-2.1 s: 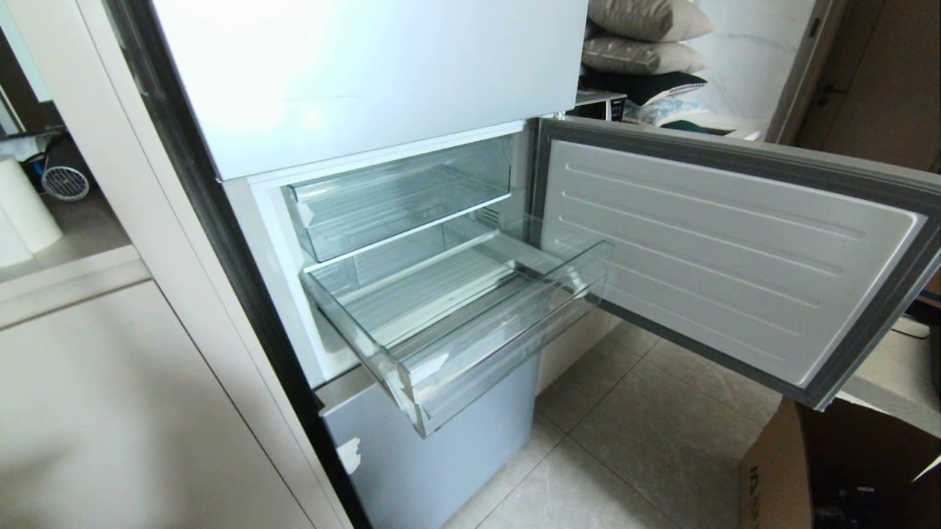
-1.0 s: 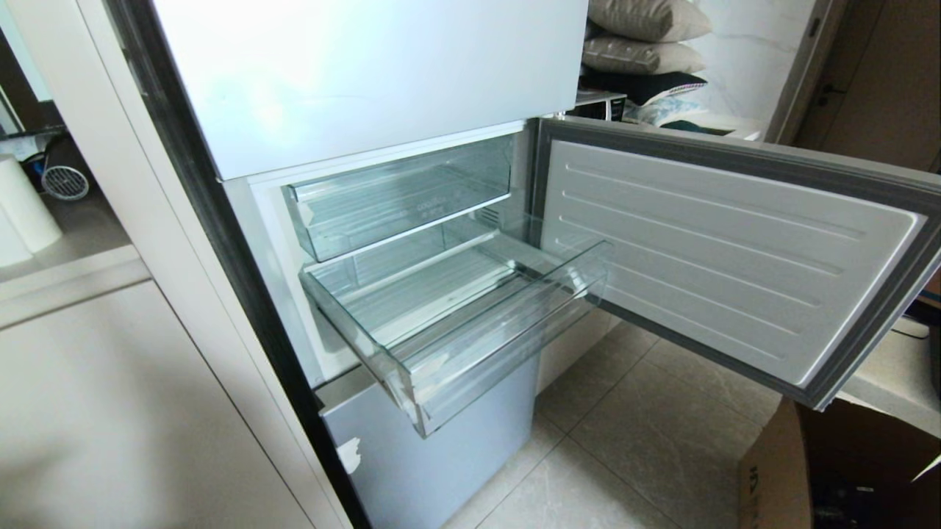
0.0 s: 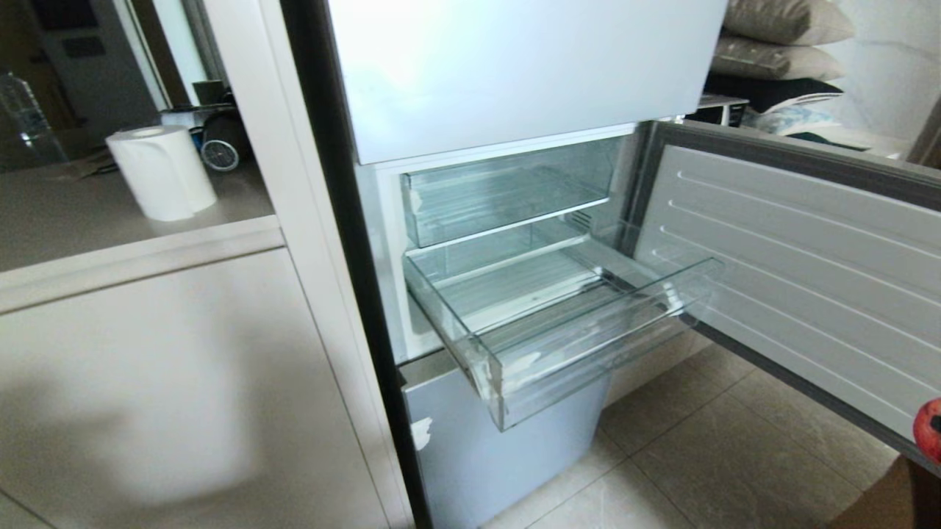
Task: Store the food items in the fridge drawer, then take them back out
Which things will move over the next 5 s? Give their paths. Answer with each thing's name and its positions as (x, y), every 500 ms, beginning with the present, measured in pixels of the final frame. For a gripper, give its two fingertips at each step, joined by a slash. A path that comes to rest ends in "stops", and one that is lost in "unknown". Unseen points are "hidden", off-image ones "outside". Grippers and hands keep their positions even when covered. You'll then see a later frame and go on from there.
red pomegranate: (938, 432) (934, 419) (888, 335) (810, 293) (726, 283) (686, 297) (678, 309) (684, 304) (684, 307) (676, 318) (632, 319)
clear plastic fridge drawer: (551, 310) (683, 327) (716, 334) stops
silver fridge door: (818, 279) (901, 287) (912, 287) stops
robot's right gripper: (940, 410)/outside (935, 400)/outside (861, 317)/(906, 316) (776, 279)/(819, 278) (700, 268)/(737, 267) (661, 286)/(696, 284) (651, 301)/(685, 299) (661, 283)/(697, 281) (651, 297)/(698, 295) (706, 260)/(741, 261) outside

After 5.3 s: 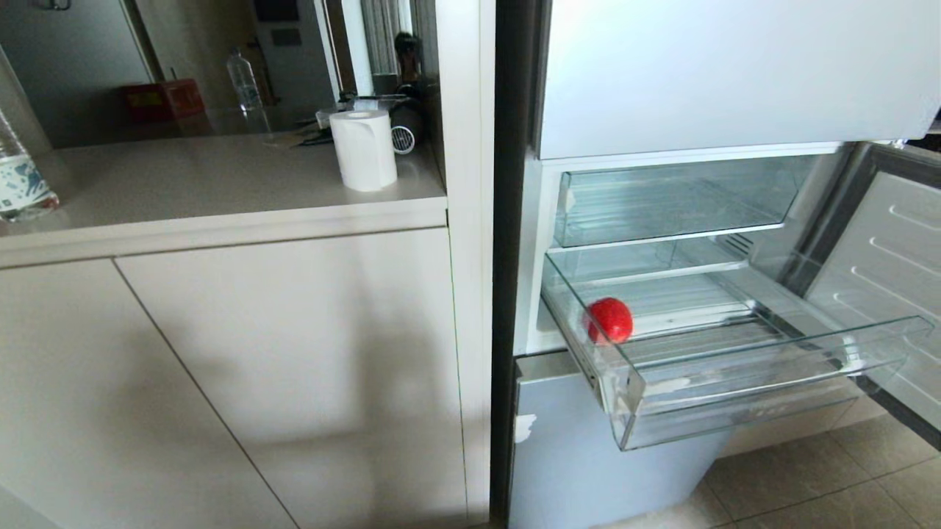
red pomegranate: (609, 320) (494, 314) (400, 322) stops
clear plastic fridge drawer: (715, 334) (575, 312) (472, 313) stops
silver fridge door: (909, 285) (837, 283) (751, 257) stops

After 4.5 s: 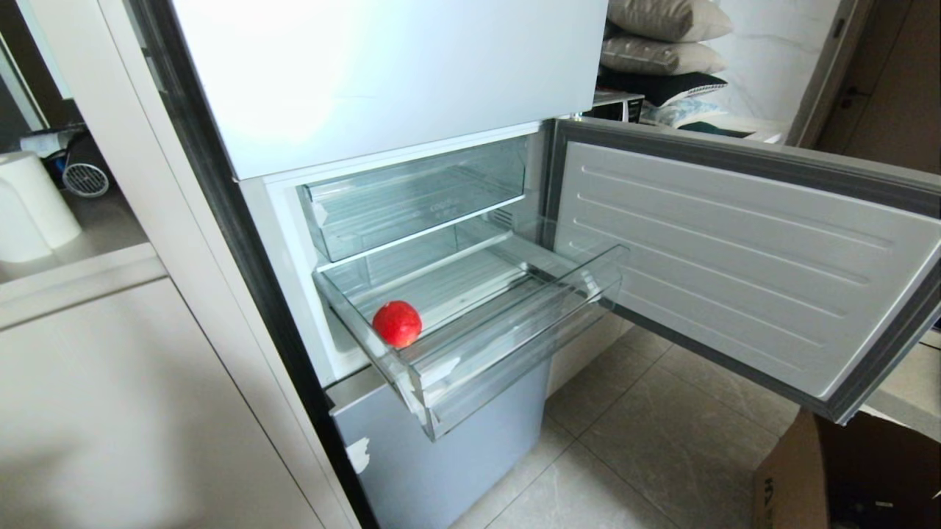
red pomegranate: (396, 323) (396, 323) (396, 323) (422, 320) (449, 317) (539, 315) (641, 330) (654, 331) stops
small orange pumpkin: hidden hidden hidden hidden hidden hidden hidden hidden (800, 301) (737, 304) (718, 328)
clear plastic fridge drawer: (469, 314) (469, 314) (469, 314) (498, 313) (526, 311) (631, 318) (759, 346) (775, 349) stops
silver fridge door: (748, 259) (748, 259) (748, 259) (773, 266) (798, 273) (871, 289) (924, 300) stops
robot's right gripper: outside outside outside outside outside outside outside (881, 315)/(940, 318) (767, 287)/(813, 291) (705, 291)/(744, 294) (692, 298)/(739, 303)

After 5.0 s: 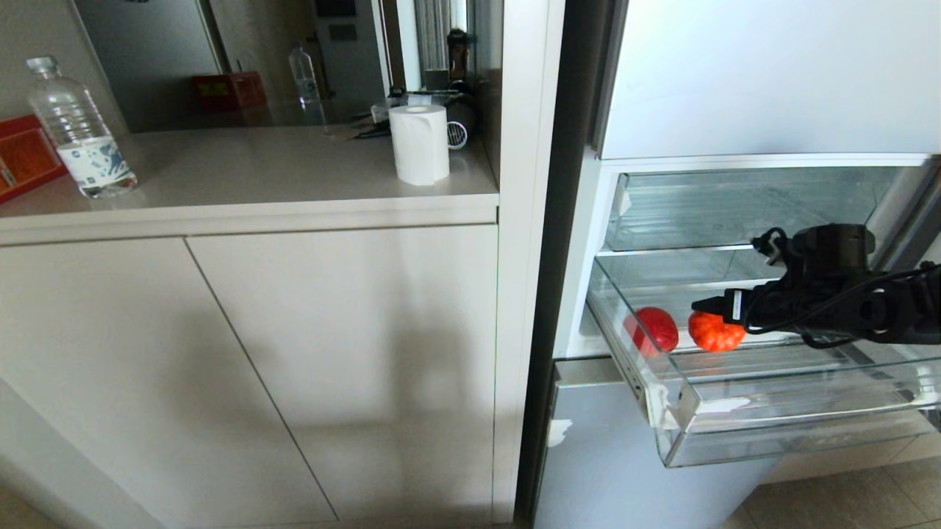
red pomegranate: (653, 331) (653, 331) (653, 331) (653, 331) (644, 319) (619, 284) hidden hidden hidden hidden hidden
small orange pumpkin: (718, 328) (721, 357) (722, 373) (719, 375) (710, 363) (675, 317) (642, 277) (641, 276) (640, 276) (635, 276) (567, 270)
clear plastic fridge drawer: (773, 348) (773, 348) (773, 348) (773, 348) (767, 339) (738, 304) (706, 278) (706, 278) (706, 278) (700, 277) (620, 268)
silver fridge door: (929, 300) (929, 300) (929, 300) (929, 300) (929, 300) (929, 300) (929, 300) (929, 300) (929, 300) (927, 299) (890, 293)
robot's right gripper: (692, 298)/(739, 303) (722, 283)/(761, 288) (846, 346)/(848, 346) (862, 468)/(864, 469) (778, 393)/(780, 394) (701, 344)/(703, 344) (665, 326)/(666, 327) (763, 345)/(765, 346) outside outside outside

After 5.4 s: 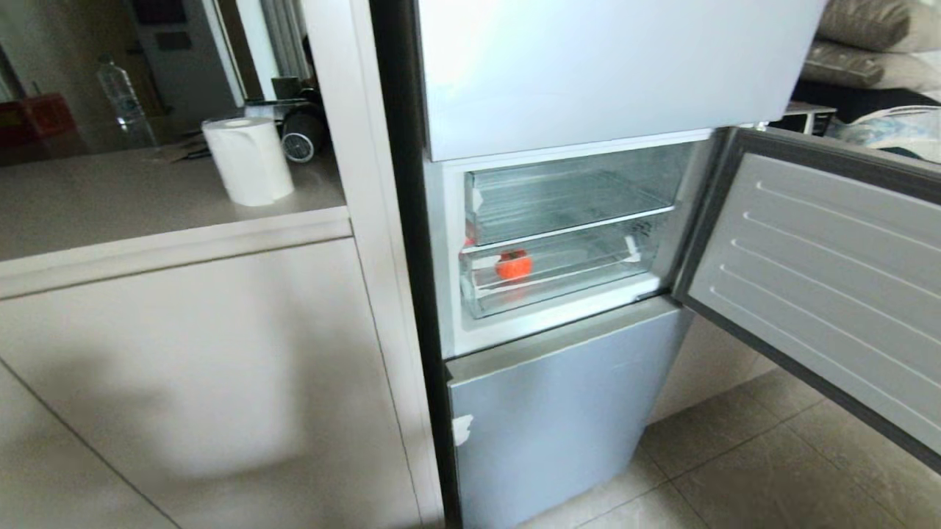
red pomegranate: (466, 237) (358, 244) stops
small orange pumpkin: (513, 264) (413, 269) stops
clear plastic fridge drawer: (556, 260) (445, 263) stops
silver fridge door: (860, 288) (768, 266) (760, 266) (760, 266) (760, 266) (760, 267) (760, 269) (758, 284) (749, 300) (724, 315) (686, 325)
robot's right gripper: outside outside outside outside outside outside outside outside outside outside (798, 350)/(799, 351)

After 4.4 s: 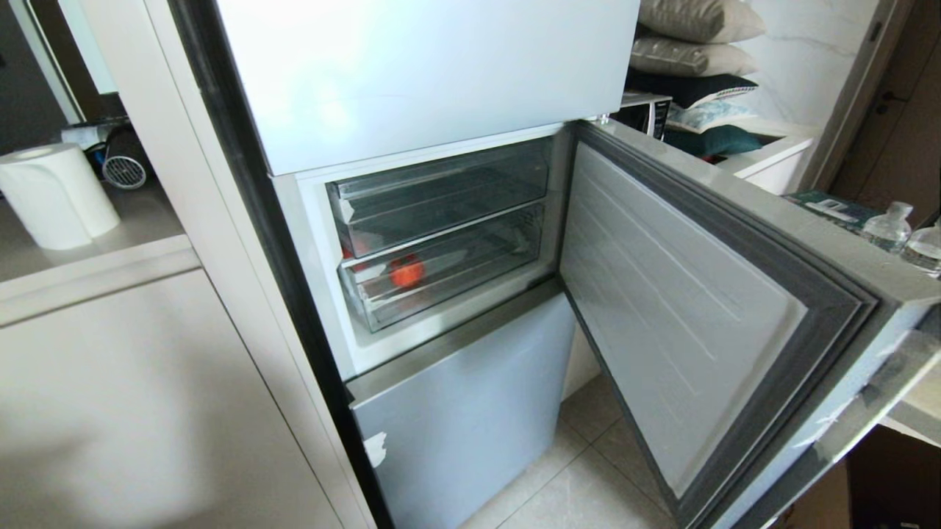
silver fridge door: (732, 313) (694, 323) (637, 318) (570, 306) (504, 294) (456, 256) (450, 250) stops
robot's right gripper: outside (826, 352)/(827, 353) (729, 333)/(731, 333) (652, 307)/(653, 307) (551, 272)/(552, 272) (477, 254)/(478, 254) (467, 280)/(468, 280) (564, 297)/(565, 297) (850, 387)/(852, 386) outside outside

